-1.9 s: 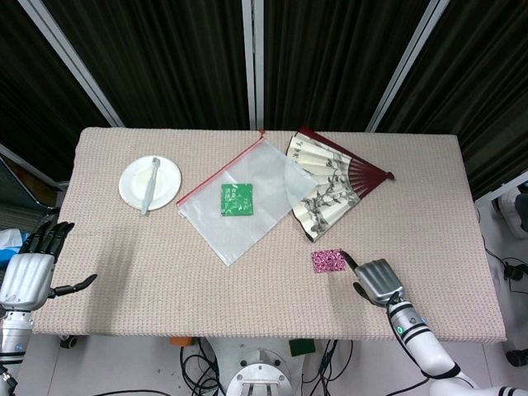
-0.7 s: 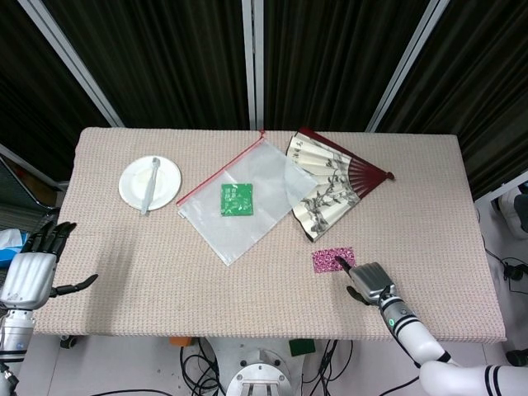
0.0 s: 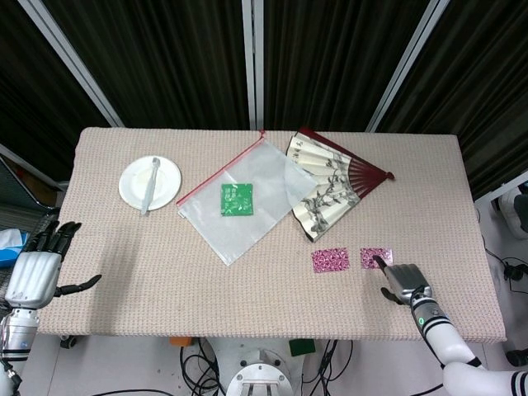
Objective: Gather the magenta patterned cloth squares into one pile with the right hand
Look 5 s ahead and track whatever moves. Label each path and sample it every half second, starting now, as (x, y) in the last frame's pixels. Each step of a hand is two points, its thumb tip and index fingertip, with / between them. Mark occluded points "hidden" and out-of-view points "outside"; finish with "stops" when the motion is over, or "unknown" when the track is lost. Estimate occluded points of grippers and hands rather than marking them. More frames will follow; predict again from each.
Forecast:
magenta patterned square: (332, 260) (332, 260) (330, 262) (342, 277) (345, 286) stops
left robot hand: (101, 276)/(81, 224) (99, 276)/(78, 224) (97, 276)/(76, 224) (100, 276)/(79, 224) (100, 277)/(80, 224) (97, 276)/(78, 224) (94, 277)/(73, 225) (91, 278)/(71, 226) stops
right robot hand: (381, 289)/(374, 257) (350, 283)/(339, 252) (342, 287)/(331, 257) (351, 303)/(340, 271) (353, 302)/(342, 273) (348, 270)/(342, 243) (342, 272)/(337, 242) (337, 273)/(332, 242) (334, 273)/(329, 244) stops

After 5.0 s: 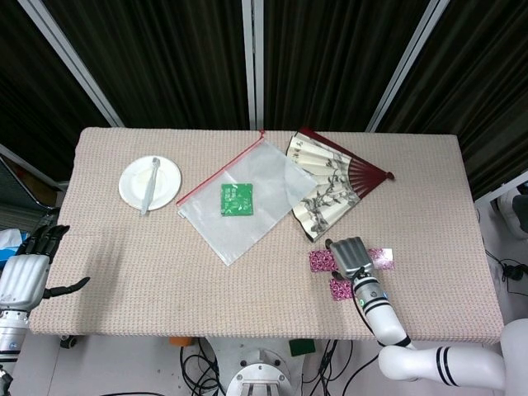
magenta patterned square: (325, 260) (327, 261) (356, 252) (370, 256) (375, 258) stops
right robot hand: (332, 273)/(328, 245) (332, 271)/(331, 246) (362, 263)/(362, 239) (377, 268)/(374, 243) (383, 271)/(378, 245) (375, 274)/(368, 245) (360, 289)/(349, 260) (351, 298)/(339, 272) (353, 303)/(339, 275) (353, 302)/(340, 274) (356, 298)/(345, 270)

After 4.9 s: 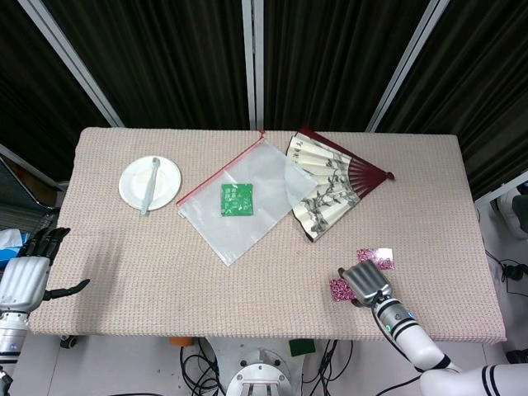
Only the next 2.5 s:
magenta patterned square: (346, 288) (363, 271) (376, 257) stops
right robot hand: (352, 302)/(341, 274) (369, 284)/(361, 256) (381, 269)/(377, 242) (379, 270)/(375, 242) (380, 270)/(373, 239) (424, 264)/(428, 219)

